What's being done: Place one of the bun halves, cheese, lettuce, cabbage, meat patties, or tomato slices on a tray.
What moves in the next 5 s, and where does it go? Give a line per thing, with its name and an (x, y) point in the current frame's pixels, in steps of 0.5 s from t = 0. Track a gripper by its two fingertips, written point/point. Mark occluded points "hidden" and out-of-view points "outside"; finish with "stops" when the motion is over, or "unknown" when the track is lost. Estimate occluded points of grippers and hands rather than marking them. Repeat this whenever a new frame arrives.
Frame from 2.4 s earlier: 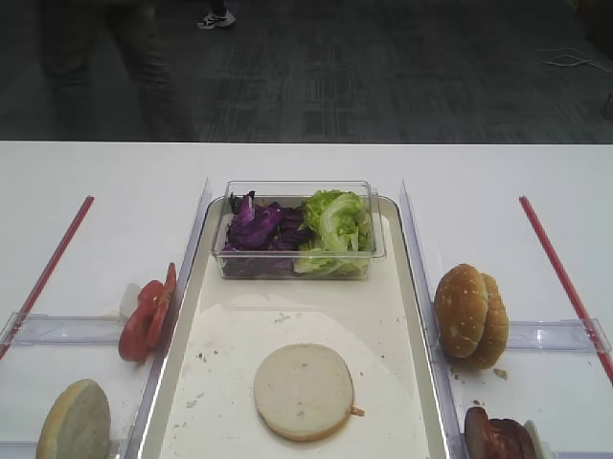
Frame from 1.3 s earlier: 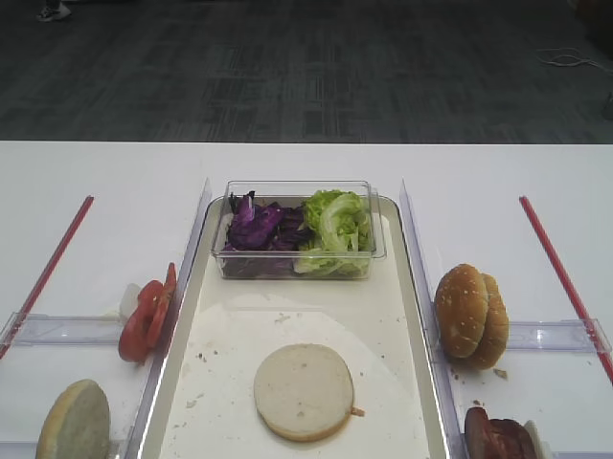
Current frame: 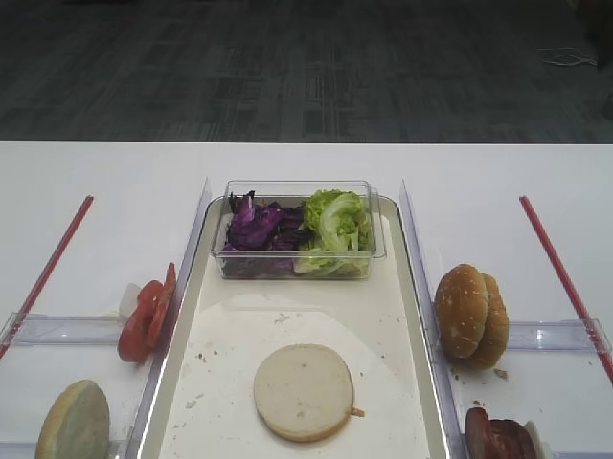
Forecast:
robot's right gripper: (611, 56)/outside (581, 40)/outside (578, 44)/outside (472, 88)/(530, 90) (347, 148)/(397, 150) (317, 185)/(364, 189) (310, 207)/(354, 211) (307, 228)/(347, 230) (322, 231)/(339, 232) (329, 234)/(335, 234) (335, 221)/(339, 221)

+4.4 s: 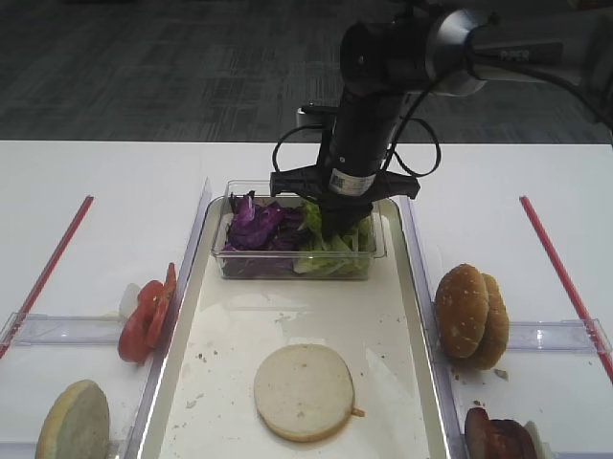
green lettuce leaf: (330, 224) (330, 219) (326, 208) (321, 196) (321, 229) (325, 309) (318, 364) (307, 384) (304, 387) (302, 380) (302, 377)
robot's right gripper: (327, 234)/(337, 234) (330, 224)/(334, 223) (339, 218)/(343, 218) (329, 196)/(333, 196) (282, 197)/(286, 197) (316, 297)/(321, 296) (293, 347)/(297, 346) (292, 384)/(296, 383) (290, 394)/(297, 393) (270, 408)/(327, 395) (257, 373)/(317, 358)

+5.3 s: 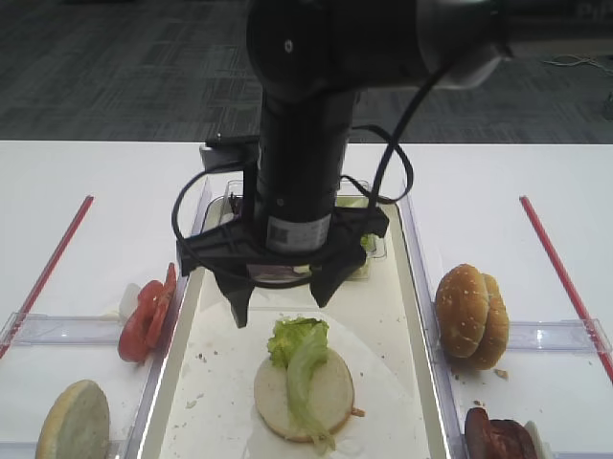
robot's right gripper: (245, 316)/(306, 300) (235, 215)/(296, 208) (288, 180)/(344, 181) (354, 150)/(406, 154) (453, 98)/(508, 102) (536, 80)/(591, 85) (564, 98)/outside outside outside outside outside

